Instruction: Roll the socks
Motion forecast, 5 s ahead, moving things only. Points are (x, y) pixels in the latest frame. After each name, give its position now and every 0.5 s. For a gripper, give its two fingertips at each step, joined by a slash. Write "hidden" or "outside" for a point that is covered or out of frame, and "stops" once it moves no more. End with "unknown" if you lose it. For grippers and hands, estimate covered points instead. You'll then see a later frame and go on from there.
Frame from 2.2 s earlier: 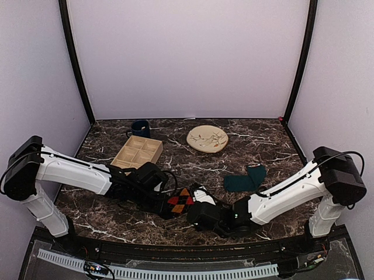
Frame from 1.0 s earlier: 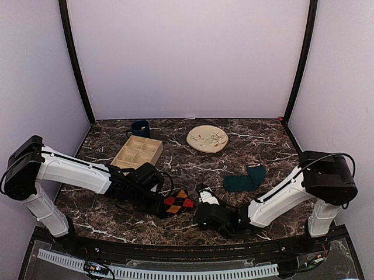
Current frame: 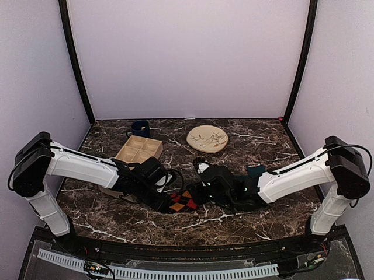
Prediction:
red and orange argyle sock: (180, 202) (181, 202) (185, 201) (186, 200) (184, 197) (186, 196) (187, 196) (188, 196) (189, 196) stops
left gripper: (166, 212)/(170, 208) (166, 211)/(170, 208) (169, 210)/(173, 206) (169, 207)/(174, 204) (166, 200)/(172, 197) (170, 194)/(175, 191) (172, 193)/(177, 190) (173, 192)/(179, 189) (175, 191)/(181, 188) stops
right gripper: (194, 202)/(189, 190) (201, 195)/(194, 183) (207, 187)/(200, 175) (204, 186)/(198, 176) (199, 191)/(195, 185) (199, 196)/(196, 191) (199, 199)/(196, 193) (199, 201)/(196, 196) (199, 202)/(195, 197) (199, 203)/(195, 198) (201, 206)/(197, 201)

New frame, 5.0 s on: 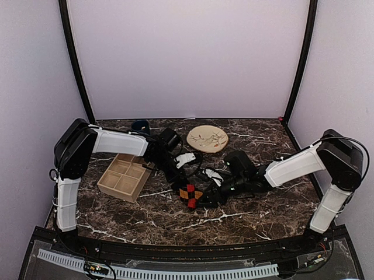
left gripper: (177, 189)/(182, 186) (177, 189)/(182, 186) (177, 189)/(182, 186) (177, 189)/(182, 186) (178, 188)/(183, 186) (178, 188)/(183, 185) (179, 189)/(184, 185) (175, 184)/(182, 180) (170, 179)/(179, 174) (173, 200)/(181, 195) (174, 195)/(181, 189)
right gripper: (201, 206)/(198, 201) (202, 208)/(199, 203) (207, 209)/(204, 203) (215, 195)/(207, 186) (195, 208)/(192, 201) (201, 208)/(198, 202) (209, 202)/(208, 196) (208, 199)/(207, 193) (206, 197)/(205, 190) (208, 199)/(207, 193) (208, 203)/(206, 197)

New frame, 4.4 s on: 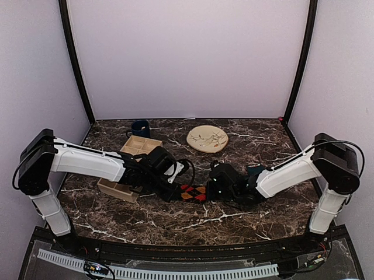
left gripper: (172, 201)/(181, 195) (174, 196)/(181, 190) (176, 190)/(181, 185) (179, 185)/(184, 181) (186, 181)/(190, 177) (181, 171)/(190, 165) (177, 189)/(186, 183) (180, 207)/(189, 200) (186, 215)/(195, 207) (189, 216)/(198, 209) (194, 216)/(202, 207)
right gripper: (208, 199)/(207, 192) (208, 203)/(206, 196) (207, 207)/(206, 200) (206, 211)/(205, 204) (201, 214)/(199, 207) (205, 211)/(202, 204) (209, 211)/(205, 203) (213, 218)/(208, 209) (219, 220)/(211, 208) (223, 219)/(213, 205) (223, 218)/(214, 204)

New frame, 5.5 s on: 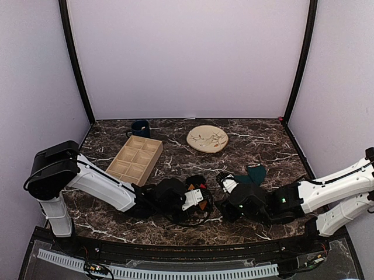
red and orange argyle sock: (198, 194) (198, 194) (198, 194) (198, 195) (195, 197) (193, 199) stops
left gripper: (199, 215)/(206, 205) (202, 214)/(209, 205) (203, 212)/(209, 204) (188, 213)/(198, 210) (185, 213)/(193, 209) (181, 213)/(188, 209) stops
right gripper: (224, 218)/(215, 203) (225, 218)/(215, 202) (227, 218)/(216, 202) (227, 218)/(217, 203) (216, 220)/(206, 208) (204, 222)/(195, 214) (198, 225)/(190, 217) (196, 226)/(188, 218) (196, 226)/(188, 217) (196, 225)/(188, 216) (196, 222)/(189, 215)

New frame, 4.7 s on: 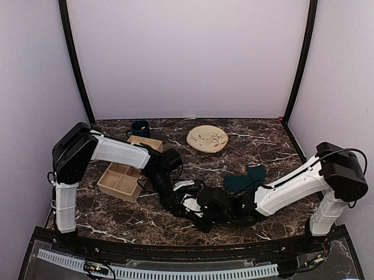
left gripper: (180, 216)/(186, 212) (179, 211)/(185, 207) (177, 205)/(183, 201) (173, 199)/(181, 196) (173, 201)/(182, 198) (178, 209)/(187, 204) (183, 212)/(191, 205) (192, 213)/(196, 205) (196, 213)/(199, 205) (198, 213)/(200, 205) (201, 213)/(203, 205)
right gripper: (196, 224)/(188, 216) (196, 220)/(189, 213) (194, 215)/(188, 211) (193, 213)/(188, 209) (193, 213)/(189, 208) (194, 212)/(190, 208) (195, 212)/(192, 207) (196, 212)/(193, 207) (197, 212)/(194, 207) stops

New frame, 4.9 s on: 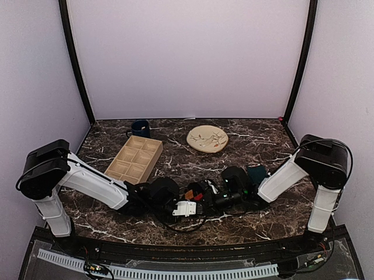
left gripper: (201, 213)/(203, 205) (204, 213)/(206, 204) (202, 215)/(205, 208) (195, 217)/(201, 212) (189, 215)/(197, 211) (185, 212)/(192, 209) (183, 213)/(190, 209) stops
right gripper: (199, 212)/(196, 207) (204, 214)/(201, 208) (207, 212)/(204, 206) (211, 209)/(207, 203) (212, 213)/(207, 206) (212, 220)/(205, 212) (200, 228)/(193, 220) (194, 228)/(189, 221) (194, 229)/(188, 220) (194, 228)/(188, 220) (196, 225)/(189, 218)

